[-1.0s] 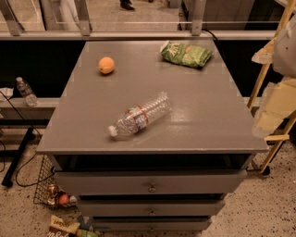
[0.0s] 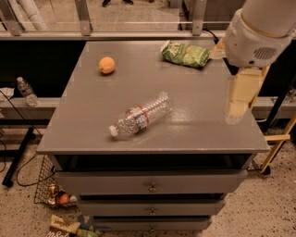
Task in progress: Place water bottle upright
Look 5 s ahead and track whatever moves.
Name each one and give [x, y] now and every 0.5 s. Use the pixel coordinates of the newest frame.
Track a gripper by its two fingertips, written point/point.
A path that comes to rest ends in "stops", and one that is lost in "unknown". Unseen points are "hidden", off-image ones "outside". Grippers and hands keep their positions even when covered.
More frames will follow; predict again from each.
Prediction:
clear plastic water bottle: [141, 116] [141, 116] [141, 116] [141, 116] [143, 118] [145, 116] [145, 105] [143, 92] [138, 75] [145, 75] [148, 77]
robot gripper with tan fingers: [232, 122]/[210, 56] [200, 122]/[171, 66] [175, 129]/[146, 79] [164, 139]/[135, 93] [158, 140]/[136, 106] [152, 134]/[142, 110] [150, 121]/[143, 98] [146, 107]/[142, 85] [136, 91]/[137, 66] [138, 88]/[140, 66] [139, 87]/[142, 67]

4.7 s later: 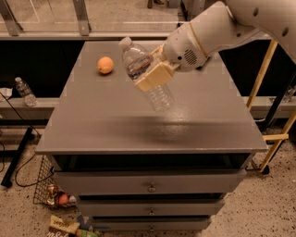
clear plastic water bottle: [147, 75] [148, 77] [149, 79] [148, 82] [146, 86] [147, 88] [148, 88] [148, 87] [147, 87] [148, 86] [150, 85]
robot gripper with tan fingers: [138, 87]/[141, 66] [139, 87]/[142, 67] [140, 87]/[142, 68] [138, 92]/[140, 71] [136, 96]/[140, 75] [136, 97]/[141, 78] [137, 96]/[142, 78] [136, 97]/[142, 77] [132, 102]/[142, 76] [131, 111]/[146, 70] [137, 115]/[160, 64]

